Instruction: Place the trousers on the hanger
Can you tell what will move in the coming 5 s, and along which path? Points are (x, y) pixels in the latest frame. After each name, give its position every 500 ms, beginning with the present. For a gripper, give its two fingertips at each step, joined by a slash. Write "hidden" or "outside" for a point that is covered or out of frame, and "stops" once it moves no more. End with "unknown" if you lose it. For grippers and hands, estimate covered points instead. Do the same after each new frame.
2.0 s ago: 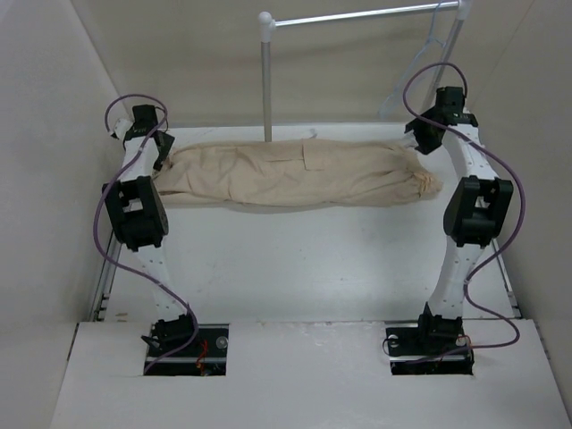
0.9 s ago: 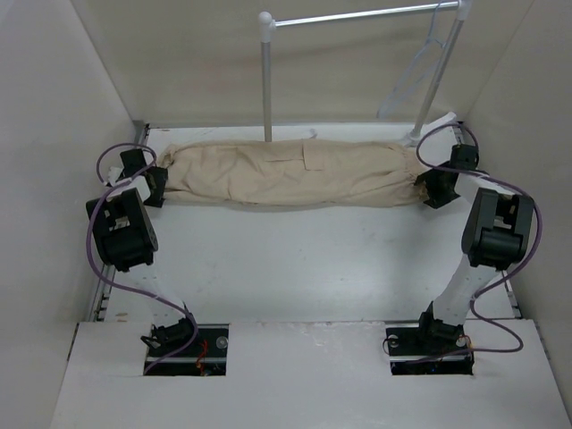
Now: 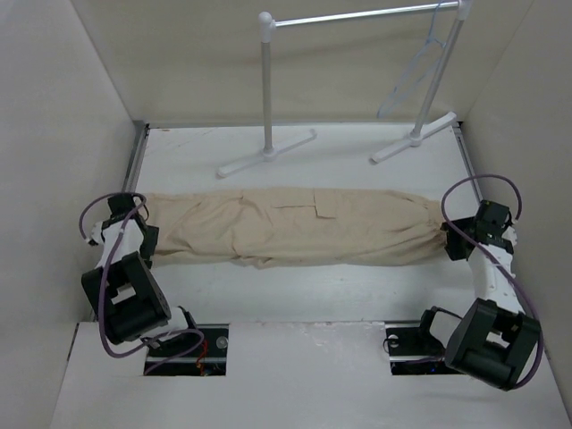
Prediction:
beige trousers: (291, 227) (291, 227) (291, 227) (297, 226) (328, 224) (361, 221) (317, 222) (304, 226) (306, 226) (294, 227) (297, 228)
robot's left gripper: (149, 263)/(154, 244) (175, 210)/(183, 199) (256, 220)/(267, 214) (253, 228)/(264, 222) (253, 210)/(268, 202) (204, 198)/(218, 186) (165, 207)/(176, 190) (219, 205)/(234, 193) (251, 211)/(265, 203) (223, 209)/(237, 197) (243, 230)/(256, 222)
robot's right gripper: (442, 228)/(446, 245) (442, 198)/(450, 222) (443, 236)/(454, 263) (444, 237)/(448, 248) (508, 168)/(508, 171) (409, 144)/(411, 145) (250, 190)/(267, 191) (322, 191)/(325, 193) (368, 256)/(368, 256) (368, 242)/(373, 245) (357, 212)/(358, 213)

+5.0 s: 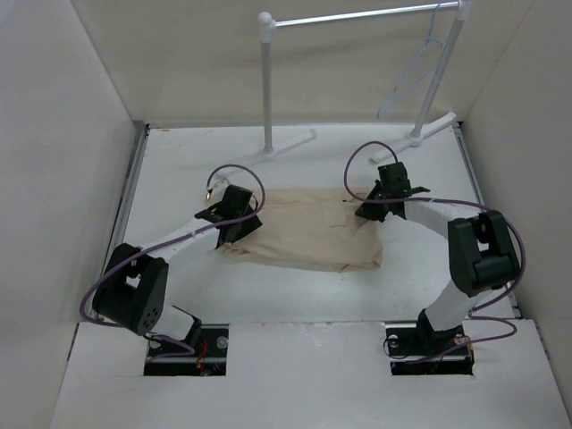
beige trousers: (297, 228) (284, 230) (274, 232) stops
light blue wire hanger: (414, 70) (414, 70) (414, 69) (413, 69) (416, 70) (418, 69) (411, 76) (387, 128) (370, 174) (367, 205) (358, 231)
robot's left gripper: (243, 230)/(256, 222) (216, 228)/(231, 215) (252, 213)/(258, 209) (255, 215)/(262, 211) (260, 216)/(267, 212) (258, 216)/(266, 211) (266, 169)/(280, 159) (326, 132)/(342, 127) (359, 170)/(366, 169) (356, 206)/(359, 206) (348, 223)/(351, 223)
robot's right gripper: (357, 212)/(358, 213) (353, 176)/(365, 186) (400, 96)/(408, 104) (384, 100)/(390, 108) (388, 92)/(397, 103) (375, 105)/(376, 106) (377, 101)/(377, 101) (356, 183)/(356, 183) (348, 226)/(348, 226) (363, 238)/(372, 240) (356, 241)/(364, 246)

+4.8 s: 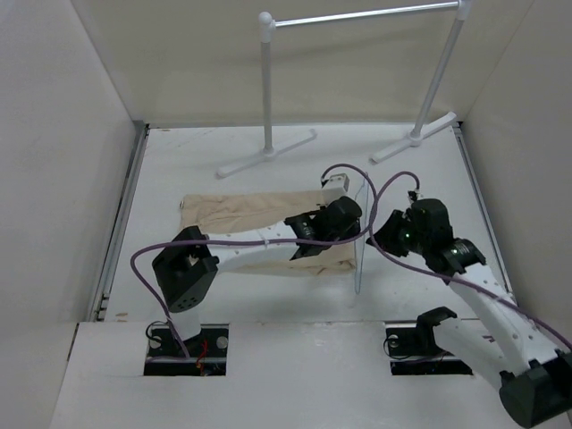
beige trousers: (274, 232) (274, 232) (274, 232) (274, 230) (271, 230) (276, 228) (280, 225) (297, 208) (304, 207) (302, 208) (317, 203)
light blue wire hanger: (361, 231) (355, 231) (349, 231) (307, 230) (287, 230) (272, 229) (274, 210) (288, 177) (302, 174) (305, 172) (320, 154)
robot's left gripper: (355, 224)/(358, 224) (342, 226)/(345, 226) (337, 227)/(340, 226) (292, 229)/(294, 229) (272, 230)/(275, 229) (256, 227)/(258, 226) (266, 209)/(269, 208) (292, 153)/(295, 152) (306, 157)/(309, 157) (307, 154)/(310, 154) (278, 137)/(316, 129)
robot's right gripper: (367, 240)/(369, 241) (348, 236)/(357, 242) (349, 240)/(350, 240) (375, 217)/(375, 217) (342, 240)/(351, 245) (354, 231)/(354, 231) (352, 230)/(365, 242) (324, 193)/(336, 190) (295, 192)/(301, 190) (293, 191)/(293, 191) (310, 174)/(310, 174)

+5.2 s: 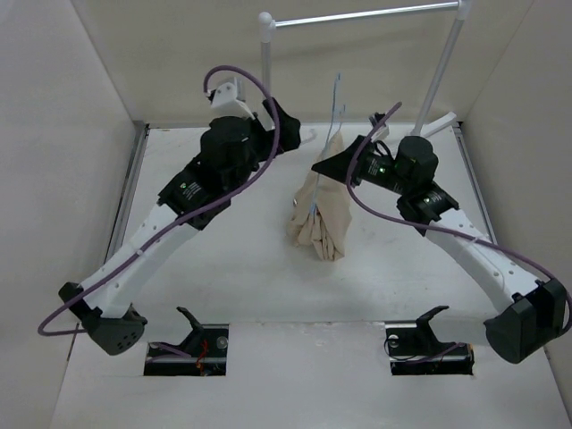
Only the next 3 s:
beige trousers: (324, 202) (356, 155) (388, 132) (377, 125) (388, 124) stops
light blue wire hanger: (327, 147) (367, 98) (398, 70) (399, 70) stops
robot's left gripper: (259, 131)/(297, 120) (241, 196)/(273, 184) (257, 213)/(287, 202) (255, 218)/(284, 207) (254, 205)/(284, 192) (262, 218)/(294, 208) (267, 228)/(301, 220)
robot's right gripper: (313, 165)/(313, 165) (353, 78)/(353, 78) (376, 78)/(376, 78) (372, 70)/(385, 84) (388, 87)/(404, 105) (382, 200)/(403, 217) (367, 248)/(395, 259)

